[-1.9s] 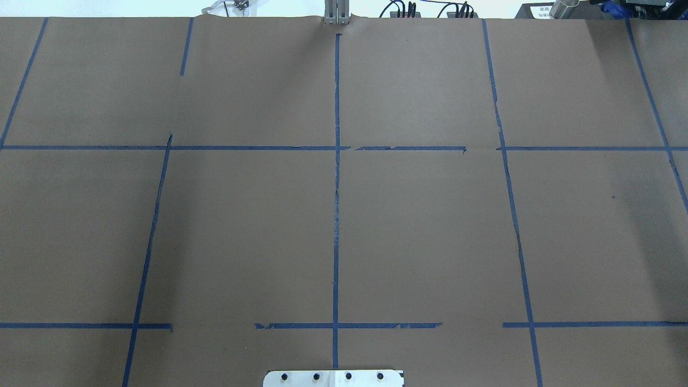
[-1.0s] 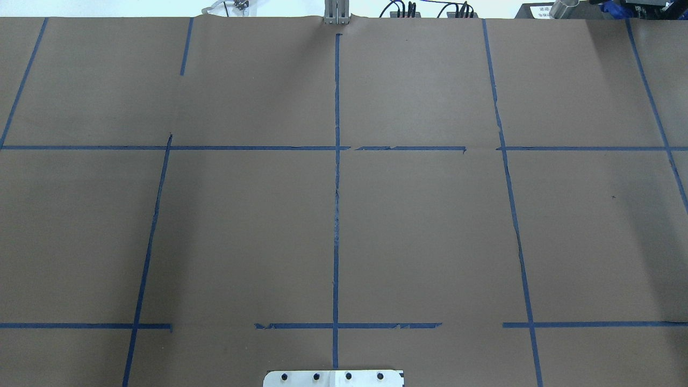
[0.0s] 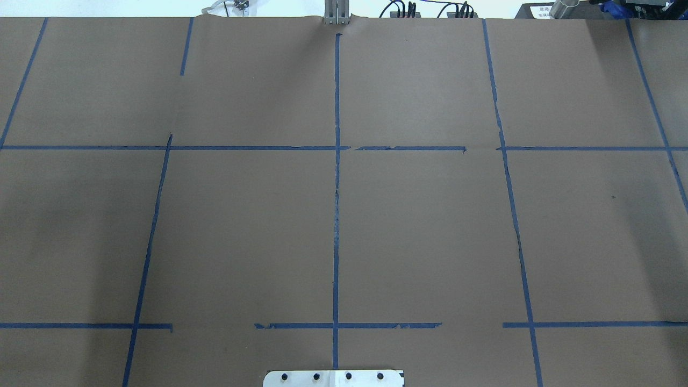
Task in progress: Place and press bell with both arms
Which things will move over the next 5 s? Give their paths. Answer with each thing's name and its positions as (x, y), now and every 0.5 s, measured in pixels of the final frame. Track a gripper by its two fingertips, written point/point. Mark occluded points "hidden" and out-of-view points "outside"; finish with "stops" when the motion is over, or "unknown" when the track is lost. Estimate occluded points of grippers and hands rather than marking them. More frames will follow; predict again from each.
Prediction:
robot's left gripper: outside outside outside outside outside outside outside outside outside outside outside/(12, 348)

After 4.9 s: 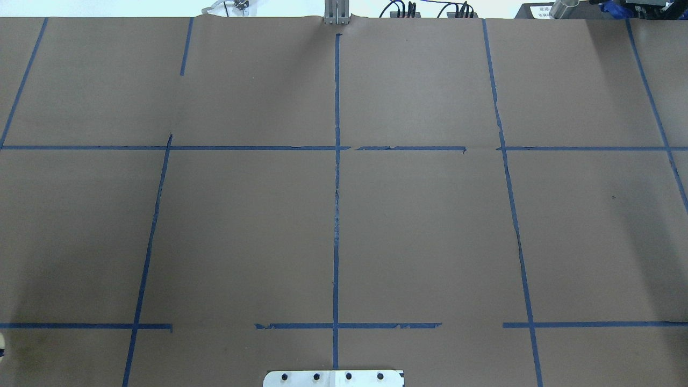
light blue call bell: (1, 345) (101, 263) (210, 197) (309, 175) (332, 176) (335, 183) stops
robot's left gripper: outside/(2, 353) (83, 273)/(103, 272) (204, 193)/(230, 187) (297, 178)/(326, 174) (320, 178)/(347, 176) (321, 185)/(352, 183) (321, 177)/(360, 174) (278, 151)/(321, 145) (159, 140)/(203, 135) (48, 143)/(93, 146) (8, 160)/(55, 163)
robot's right gripper: outside outside outside outside outside outside outside outside (543, 127)/(587, 129) (403, 138)/(446, 144) (350, 151)/(361, 153)

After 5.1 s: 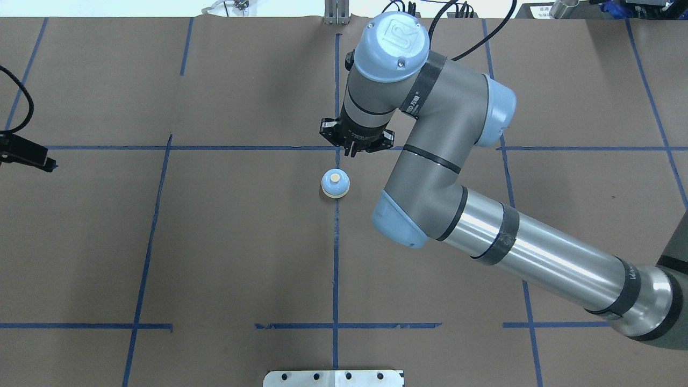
robot's left gripper: (4, 163)/(51, 167) outside/(37, 177) outside/(32, 180) outside/(32, 180) outside/(32, 180) outside/(31, 180) outside/(31, 180) outside/(29, 181) outside/(28, 183) outside/(7, 196) outside
robot's right gripper: (347, 153)/(353, 154) (331, 162)/(331, 162) (333, 168)/(333, 168) (334, 175)/(334, 175) (333, 176)/(333, 176) (336, 179)/(336, 179) (336, 182)/(336, 182) (343, 168)/(343, 168) (423, 140)/(423, 140) (552, 124)/(552, 124) (680, 138)/(680, 138)

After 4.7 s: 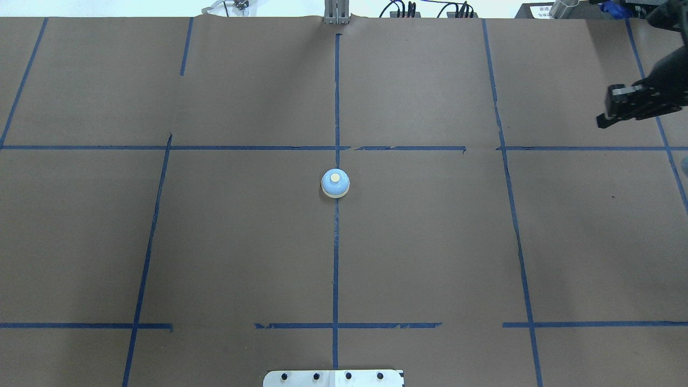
robot's right gripper: (594, 125)/(594, 125) outside outside outside outside outside outside outside stops

